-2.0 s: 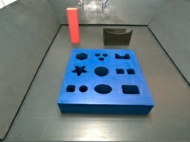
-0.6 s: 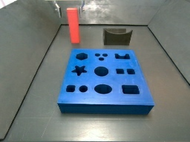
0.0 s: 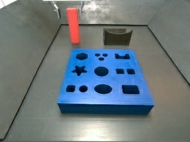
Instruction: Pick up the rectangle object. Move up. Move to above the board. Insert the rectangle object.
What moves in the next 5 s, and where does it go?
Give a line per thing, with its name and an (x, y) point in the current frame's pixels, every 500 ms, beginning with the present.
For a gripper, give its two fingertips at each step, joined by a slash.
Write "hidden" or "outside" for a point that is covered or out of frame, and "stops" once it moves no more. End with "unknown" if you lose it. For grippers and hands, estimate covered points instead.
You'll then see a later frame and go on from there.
red rectangular block: (74, 25) (71, 25) (70, 25) (69, 25) (69, 25) (69, 25) (69, 25) (69, 25) (69, 25) (69, 25) (69, 22)
gripper: (80, 19)/(62, 19) (75, 19)/(66, 19) (74, 19)/(66, 19) (73, 19)/(65, 19) (73, 19)/(65, 19) (73, 19)/(65, 19) (73, 19)/(65, 19) (73, 19)/(65, 19) (73, 19)/(65, 19) (73, 19)/(65, 19) (74, 16)/(65, 16)

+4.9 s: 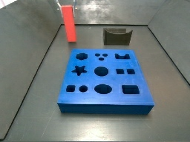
red rectangular block: (69, 23) (68, 17) (67, 12) (66, 8) (67, 6) (67, 4) (70, 4) (84, 9) (92, 11) (104, 15) (122, 22)
gripper: (74, 17)/(65, 17) (73, 10)/(64, 11) (71, 0)/(61, 1) outside outside outside outside outside outside outside outside

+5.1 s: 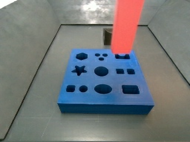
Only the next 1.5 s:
red rectangular block: (126, 24) (142, 33) (141, 45) (140, 58)
gripper: outside (152, 24)/(133, 25) (158, 37)/(139, 38) (150, 48)/(132, 50)

